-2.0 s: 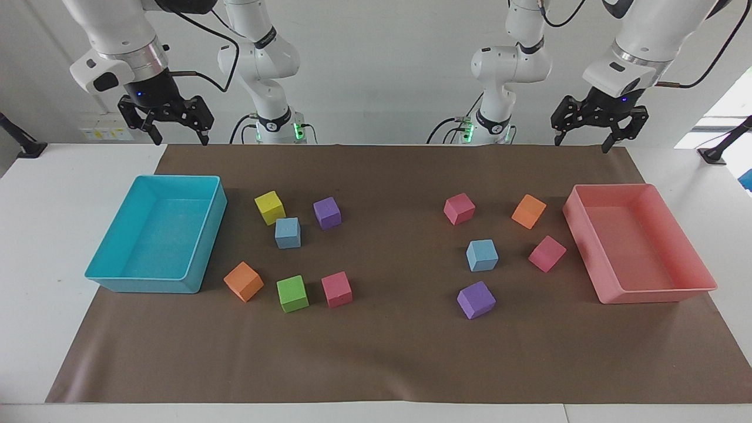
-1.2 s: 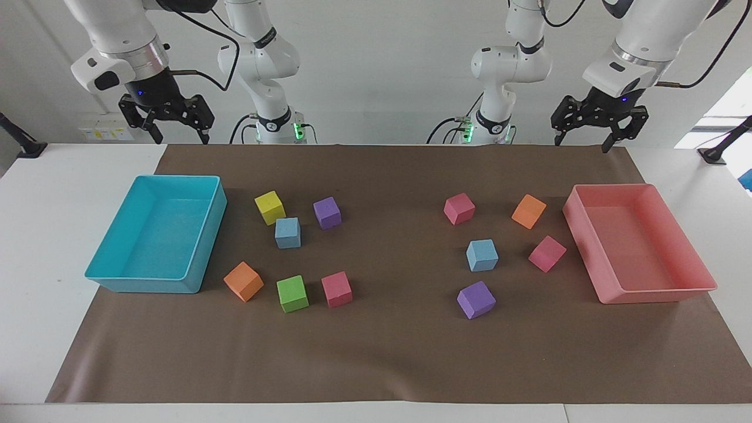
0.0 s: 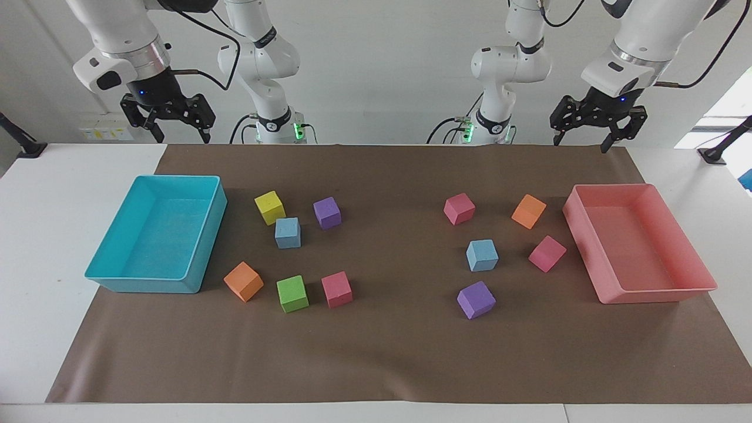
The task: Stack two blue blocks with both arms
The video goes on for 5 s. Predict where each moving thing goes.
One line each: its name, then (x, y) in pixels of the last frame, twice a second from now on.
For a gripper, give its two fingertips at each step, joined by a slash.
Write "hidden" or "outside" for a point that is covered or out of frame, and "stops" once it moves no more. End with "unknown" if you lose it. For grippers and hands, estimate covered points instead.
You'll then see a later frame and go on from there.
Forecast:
robot's right gripper: (162, 139)/(205, 140) (162, 139)/(205, 140) (162, 139)/(205, 140) (162, 139)/(205, 140) (165, 140)/(207, 141) (184, 157)/(225, 157) (224, 192)/(262, 188) (252, 224)/(287, 218) (264, 237)/(296, 231) (270, 238)/(301, 232) (272, 238)/(302, 232)

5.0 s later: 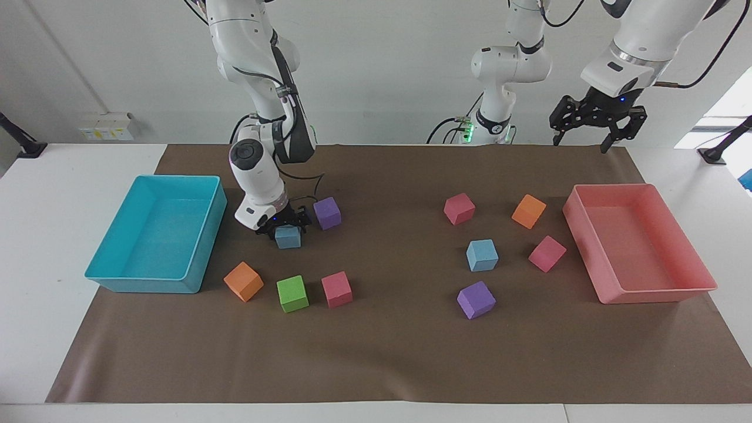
blue block: (288, 233) (288, 234) (281, 226) (272, 210) (308, 216) (341, 218) (379, 226) (392, 230) stops
robot's right gripper: (273, 238)/(303, 232) (280, 238)/(299, 234) (274, 229)/(293, 225) (265, 214)/(285, 210) (302, 219)/(323, 217) (334, 218)/(354, 216) (372, 230)/(391, 229) (382, 232)/(400, 231) stops

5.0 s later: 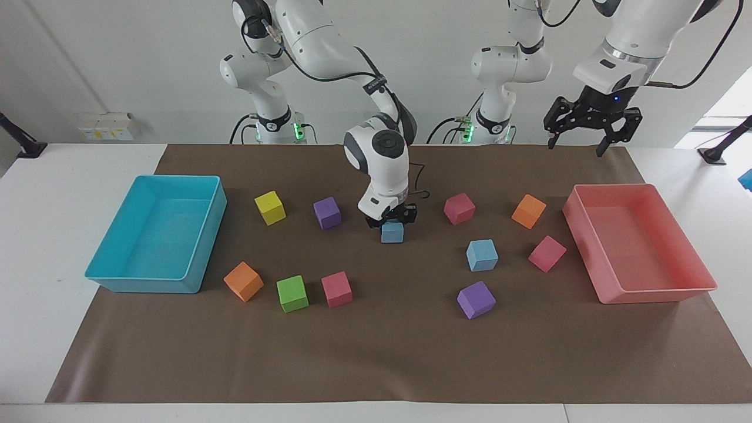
robot's left gripper: (555, 145)/(601, 151) (555, 148)/(600, 154) (556, 155)/(601, 161) (548, 187)/(592, 192) (527, 221)/(570, 225) (502, 244)/(542, 248) (491, 253)/(527, 257) (482, 257)/(517, 261) (472, 257)/(506, 260) stops
robot's right gripper: (382, 233)/(400, 231) (377, 232)/(403, 229) (372, 231)/(403, 227) (353, 221)/(387, 219) (329, 226)/(361, 217) (340, 234)/(356, 227) (355, 239)/(355, 239) (357, 239)/(357, 239) stops

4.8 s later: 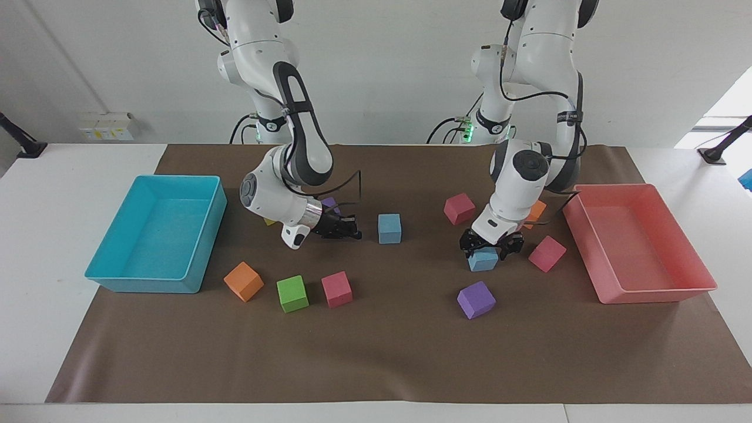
blue block: (482, 255) (483, 254) (481, 246) (460, 219) (411, 209) (392, 214) stops
robot's left gripper: (471, 257)/(503, 259) (473, 261)/(496, 262) (473, 253)/(493, 254) (450, 223)/(473, 224) (400, 214)/(422, 214) (380, 219)/(401, 219) stops

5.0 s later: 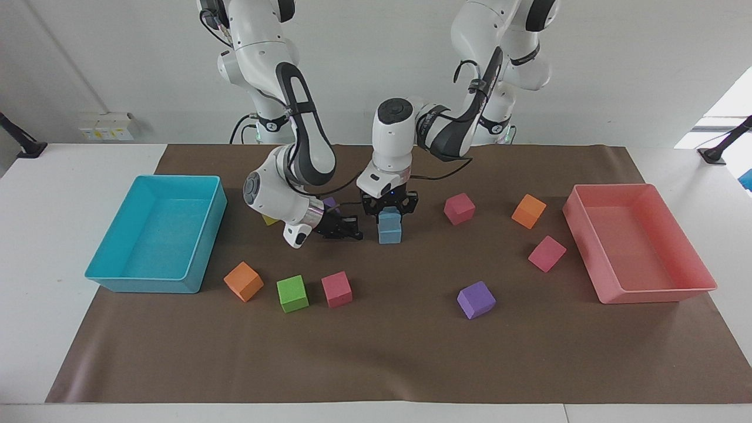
robot's left gripper: (379, 223)/(399, 222) (381, 223)/(400, 222) (381, 223)/(401, 222) (380, 223)/(402, 221) (379, 223)/(404, 221) (378, 217)/(410, 215) (402, 201)/(438, 200) (478, 200)/(518, 202) (550, 174)/(594, 180) (565, 146)/(611, 152) (559, 141)/(604, 147)
robot's right gripper: (360, 238)/(360, 238) (360, 238)/(360, 238) (360, 238)/(360, 238) (360, 238)/(361, 238) (360, 238)/(361, 238) (360, 238)/(361, 238) (357, 239)/(364, 236) (340, 242)/(364, 231) (311, 241)/(339, 231) (269, 239)/(302, 229) (230, 223)/(267, 217)

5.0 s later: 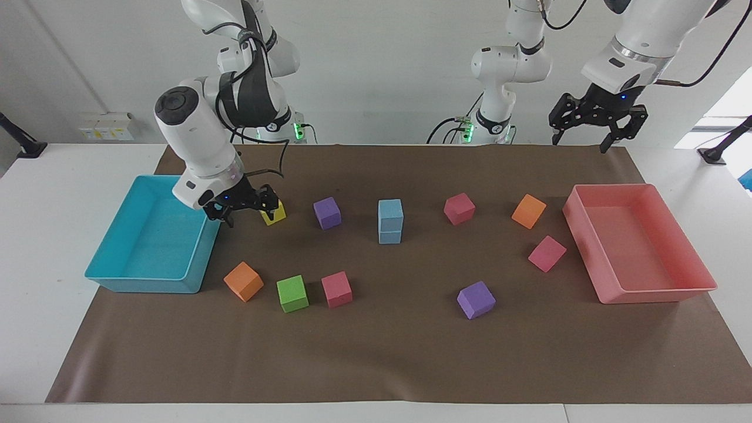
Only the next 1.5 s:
robot's right gripper: (233, 224)/(270, 218) (188, 202)/(226, 199) (167, 161)/(208, 159) (154, 140)/(198, 139)

